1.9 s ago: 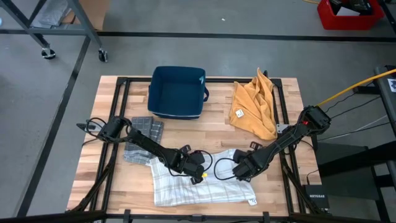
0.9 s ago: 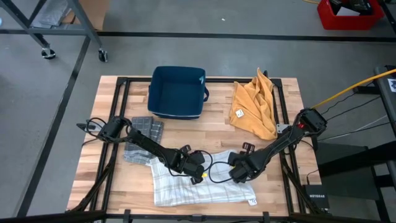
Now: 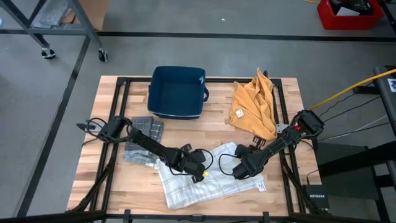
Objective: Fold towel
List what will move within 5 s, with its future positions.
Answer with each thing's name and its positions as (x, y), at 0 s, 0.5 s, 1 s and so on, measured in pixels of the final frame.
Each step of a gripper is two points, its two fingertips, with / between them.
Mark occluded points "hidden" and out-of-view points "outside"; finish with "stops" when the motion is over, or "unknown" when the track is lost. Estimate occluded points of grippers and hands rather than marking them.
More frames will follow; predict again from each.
robot's left gripper: (197, 162)/(199, 167) (197, 162)/(199, 167) (197, 162)/(199, 168) (197, 162)/(199, 167) (202, 158)/(205, 163) (219, 155)/(220, 161) (225, 140)/(226, 146) (228, 143)/(229, 148) (225, 143)/(225, 148) (194, 168)/(193, 174) (204, 183)/(203, 190)
robot's right gripper: (252, 151)/(252, 150) (251, 149)/(253, 145) (255, 145)/(259, 138) (259, 147)/(265, 140) (254, 159)/(260, 152) (259, 173)/(265, 166) (253, 185)/(259, 178) (254, 191)/(260, 184) (253, 191)/(259, 184) (252, 192)/(258, 185) (250, 197)/(254, 188)

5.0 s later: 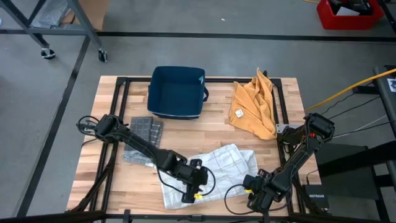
robot's left gripper: (204, 183)/(203, 190) (208, 167)/(209, 173) (210, 158)/(212, 164) (203, 163)/(204, 169) (206, 156)/(206, 162) (217, 147)/(219, 152) (215, 157)/(217, 162) stops
robot's right gripper: (250, 197)/(254, 188) (248, 182)/(252, 173) (242, 158)/(247, 149) (250, 150)/(254, 141) (250, 147)/(254, 140) (245, 152)/(249, 149) (241, 152)/(245, 150) (236, 153)/(241, 151) (235, 153)/(240, 152) (231, 155)/(236, 153) (232, 152)/(234, 151)

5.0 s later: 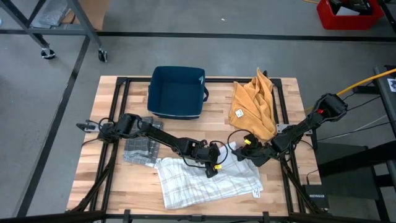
white checked towel: (208, 177) (208, 177) (209, 176) (211, 174) (214, 172) stops
robot's left gripper: (215, 159)/(217, 164) (216, 159)/(218, 164) (216, 160)/(218, 165) (216, 160)/(218, 165) (211, 154)/(212, 160) (194, 154)/(196, 160) (189, 148)/(191, 154) (189, 148)/(190, 155) (189, 145)/(191, 151) (191, 143)/(193, 150) (192, 148)/(194, 154)
robot's right gripper: (232, 152)/(234, 151) (233, 153)/(233, 153) (237, 151)/(237, 151) (243, 148)/(244, 148) (248, 148)/(248, 148) stops

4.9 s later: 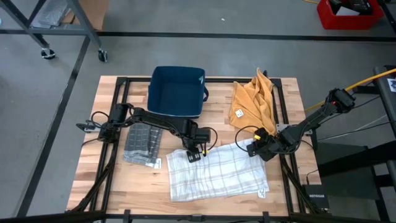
white checked towel: (216, 171) (216, 171) (216, 171) (218, 170) (218, 170) (218, 170) (218, 170) (218, 170) (217, 169) (206, 162) (198, 156)
robot's left gripper: (192, 147)/(194, 153) (192, 149)/(193, 154) (193, 141)/(194, 141) (194, 139)/(194, 140) (189, 140)/(191, 146) (188, 141)/(190, 146) (197, 145)/(199, 150) (216, 174)/(218, 179) (198, 184)/(201, 189) (182, 159)/(185, 164) (177, 157)/(180, 162)
robot's right gripper: (249, 147)/(250, 147) (249, 146)/(249, 146) (250, 147)/(250, 147) (251, 148)/(252, 148) (250, 152)/(254, 149) (248, 150)/(253, 146) (254, 145)/(258, 141) (255, 151)/(259, 146) (251, 158)/(254, 154) (246, 163)/(249, 159) (238, 165)/(240, 159)

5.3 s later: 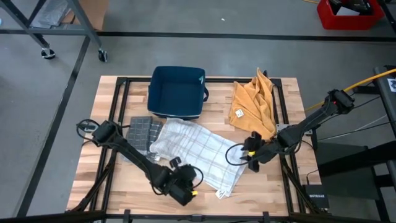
robot's left gripper: (193, 171)/(195, 177) (211, 174)/(213, 180) (212, 174)/(214, 180) (213, 172)/(215, 178) (213, 172)/(215, 178) (212, 180)/(213, 187) (205, 195)/(204, 202) (206, 198)/(205, 204) (209, 192)/(208, 198) (206, 196)/(205, 202) (206, 194)/(204, 200)
robot's right gripper: (240, 159)/(241, 151) (245, 163)/(246, 154) (246, 165)/(246, 156) (243, 167)/(242, 158) (242, 164)/(241, 157) (241, 168)/(240, 164) (235, 179)/(235, 179) stops

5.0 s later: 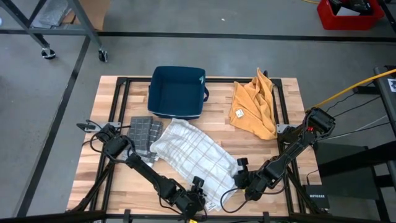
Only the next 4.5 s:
white checked towel: (196, 162) (196, 162) (196, 162) (200, 164) (199, 178) (195, 177) (190, 175) (188, 175) (186, 173) (185, 173)
robot's left gripper: (206, 194)/(204, 200) (209, 188)/(208, 194) (209, 189)/(209, 191) (209, 199)/(209, 199) (207, 212)/(207, 212) (204, 203)/(204, 203) (191, 190)/(191, 190) (178, 187)/(178, 187) (170, 184)/(170, 185) (160, 178)/(164, 181)
robot's right gripper: (234, 181)/(234, 179) (234, 181)/(234, 179) (234, 181)/(234, 179) (237, 190)/(237, 189) (238, 189)/(238, 189) (229, 181)/(229, 181) (216, 168)/(216, 168) (203, 158)/(203, 157) (194, 152)/(194, 152) (192, 152)/(192, 147)

